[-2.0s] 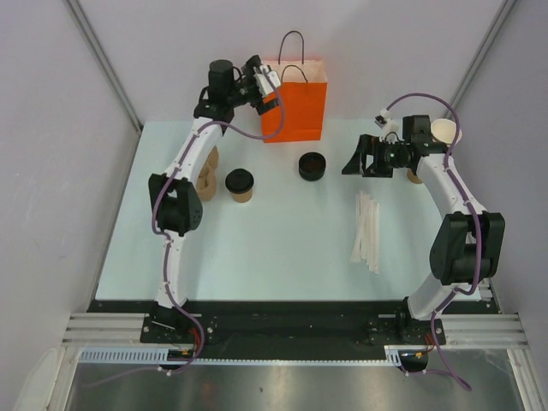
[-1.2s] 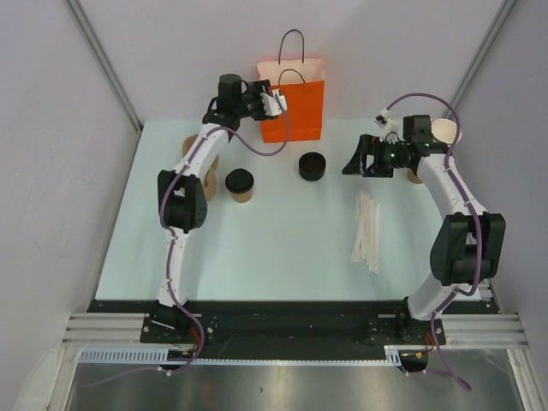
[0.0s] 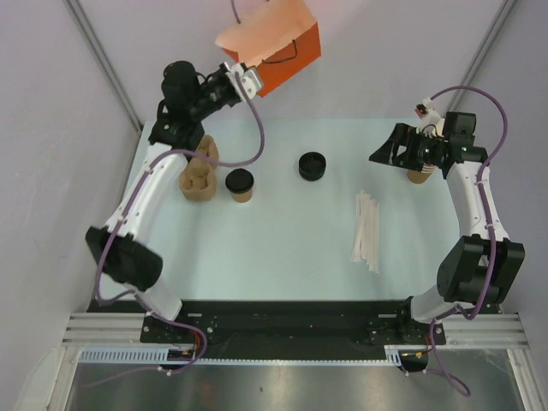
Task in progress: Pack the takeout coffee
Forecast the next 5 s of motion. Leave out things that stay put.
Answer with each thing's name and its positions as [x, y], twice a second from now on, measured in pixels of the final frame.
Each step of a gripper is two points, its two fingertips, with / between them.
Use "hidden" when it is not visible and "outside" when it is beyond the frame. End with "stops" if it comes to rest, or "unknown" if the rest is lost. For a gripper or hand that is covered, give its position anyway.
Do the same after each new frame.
orange paper bag: [272, 45] [298, 130] [305, 180] [309, 185] [307, 191] stops
robot's left gripper: [257, 69]/[257, 69] [272, 154]/[272, 154] [284, 183]/[284, 183] [289, 183]/[291, 196] [269, 166]/[277, 200] [178, 143]/[194, 146] [188, 146]/[201, 147] [205, 156]/[215, 158] [206, 157]/[213, 159] [209, 158]/[209, 158] [206, 153]/[206, 153]

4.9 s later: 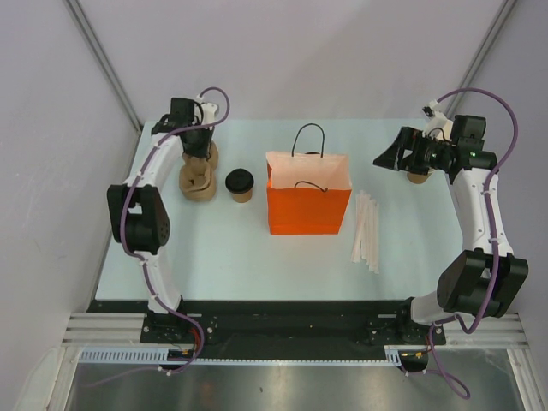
brown pulp cup carrier: [196, 163] [180, 144] [161, 136] [148, 138] [156, 144] [173, 138] [209, 123] [232, 129] [233, 137] [234, 141] [231, 141]
robot's left gripper: [206, 154]/[206, 154] [192, 131]/[192, 131] [154, 115]/[154, 115] [152, 126]/[152, 126] [157, 131]/[157, 131] [147, 135]/[182, 139] [135, 111]/[167, 128] [162, 101]/[177, 114] [173, 111]/[184, 122] [189, 121]/[194, 126] [191, 126]/[191, 126]
robot's right gripper: [375, 162]/[395, 165] [380, 145]/[400, 143] [307, 126]/[330, 104] [172, 164]/[193, 138] [172, 160]/[189, 141] [190, 145]/[190, 145] [244, 132]/[244, 132] [268, 140]/[268, 140] [268, 144]/[268, 144] [267, 147]/[267, 147] [270, 156]/[284, 132]

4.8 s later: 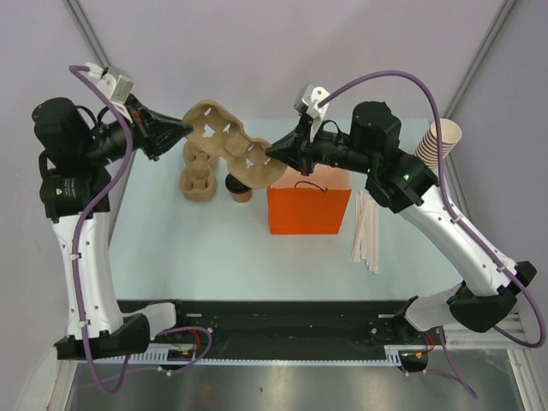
orange paper bag: [307, 191] [307, 191] [308, 191] [312, 192] [305, 200] [295, 217] [292, 224] [288, 221] [289, 219] [286, 220] [284, 221]
brown pulp cup carrier: [235, 144] [227, 136] [225, 131] [226, 136] [231, 141] [260, 157] [285, 179] [292, 192] [293, 201] [287, 210] [282, 225]
robot's left gripper: [191, 124]/[192, 125] [186, 118]/[186, 118] [183, 111]/[183, 111] [183, 116]/[183, 116] [187, 116]/[187, 116] [221, 114]/[221, 114] [257, 140]/[257, 140] [277, 160]/[277, 160] [274, 167]/[274, 167] [263, 163]/[263, 163] [278, 194]/[278, 194]
robot's right gripper: [267, 149]/[267, 149] [317, 136]/[340, 120] [334, 175]/[355, 173] [343, 175]/[343, 175] [329, 156]/[329, 156] [305, 185]/[305, 185] [297, 182]/[297, 182] [296, 181]/[296, 181] [294, 183]/[294, 183] stops

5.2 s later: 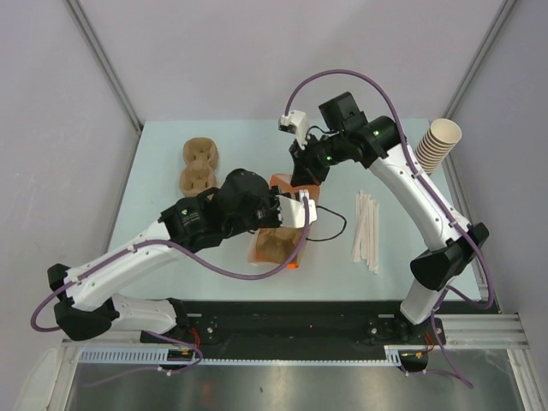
orange paper bag: [284, 221] [286, 222] [281, 222] [280, 222] [281, 222] [282, 228] [291, 233] [301, 231] stops
brown pulp cup carrier: [280, 232] [284, 235] [282, 234] [281, 232] [279, 232] [282, 240] [290, 243] [297, 241] stops
robot's left gripper: [280, 201]/[280, 201] [284, 205]/[284, 205] [278, 202]/[278, 202] [280, 200]/[282, 204] [283, 174]/[294, 201] [248, 135]/[274, 174] [195, 128]/[226, 143] [217, 164]/[242, 174] [225, 170]/[249, 180] stops
robot's right gripper: [292, 184]/[292, 184] [290, 184]/[290, 184] [290, 185]/[290, 185] [289, 185]/[289, 185] [292, 184]/[292, 184] [306, 189]/[306, 189] [318, 193]/[318, 193] stops

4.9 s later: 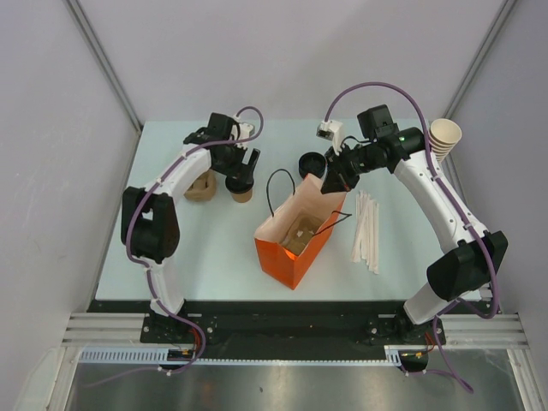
orange paper bag: [301, 232] [301, 232] [301, 232] [301, 231] [302, 229] [300, 227] [294, 235] [296, 244] [296, 246] [296, 244] [277, 233]
brown pulp cup carrier: [297, 241] [297, 241] [297, 241] [298, 241] [298, 240] [296, 238] [293, 244] hidden hidden hidden [281, 232]
coffee cup with black lid: [240, 185] [241, 185] [241, 185] [236, 182] [242, 148] [297, 196] [300, 214] [293, 229] [293, 233] [288, 236] [282, 230]
robot's left gripper: [228, 172]/[251, 181] [229, 175]/[252, 182] [230, 176]/[251, 181] [225, 172]/[246, 177] [220, 127]/[243, 140] [290, 175]/[299, 208] [294, 197]/[306, 224] [288, 211]/[296, 240] [289, 217]/[295, 246] [283, 220]/[289, 250] [276, 209]/[285, 238]
robot's right gripper: [322, 191]/[322, 191] [322, 191]/[322, 191] [322, 190]/[322, 190] [323, 189]/[323, 189] [323, 188]/[323, 188] [321, 186]/[321, 186] [322, 198]/[322, 198] [326, 208]/[338, 200] [308, 199]/[317, 181] [299, 201]/[299, 201] [294, 206]/[294, 206]

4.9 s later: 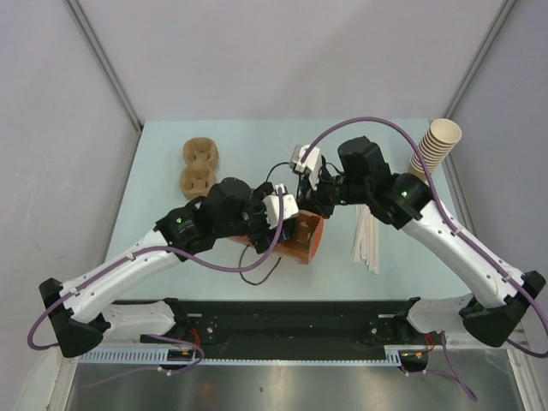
orange paper bag: [277, 232] [277, 242] [272, 252] [272, 256] [273, 260] [270, 261] [269, 261] [272, 258] [279, 239] [279, 234] [276, 235]
brown pulp cup carrier: [281, 231] [279, 237] [272, 241] [272, 245] [271, 247] [269, 249] [269, 250] [272, 250] [278, 241] [278, 241] [275, 244]
coffee cup with black lid: [283, 229] [272, 239] [281, 247] [283, 250] [285, 253] [285, 253] [285, 254] [285, 255] hidden [289, 242] [285, 245]
robot's left gripper: [276, 208]/[286, 237] [274, 225]/[281, 255] [278, 233]/[283, 262] [286, 239]/[288, 267] [285, 240]/[286, 268] [284, 238]/[286, 266] [285, 242]/[286, 270] [289, 241]/[290, 269] [291, 233]/[293, 260] [296, 229]/[298, 256] [295, 228]/[298, 254]
robot's right gripper: [295, 204]/[295, 204] [293, 218]/[293, 218] [288, 232]/[288, 232] [287, 233]/[287, 233] [286, 235]/[286, 235] [285, 236]/[285, 236] [285, 239]/[285, 239] [288, 232]/[288, 232] [293, 213]/[293, 213] [293, 203]/[293, 203] [293, 201]/[293, 201]

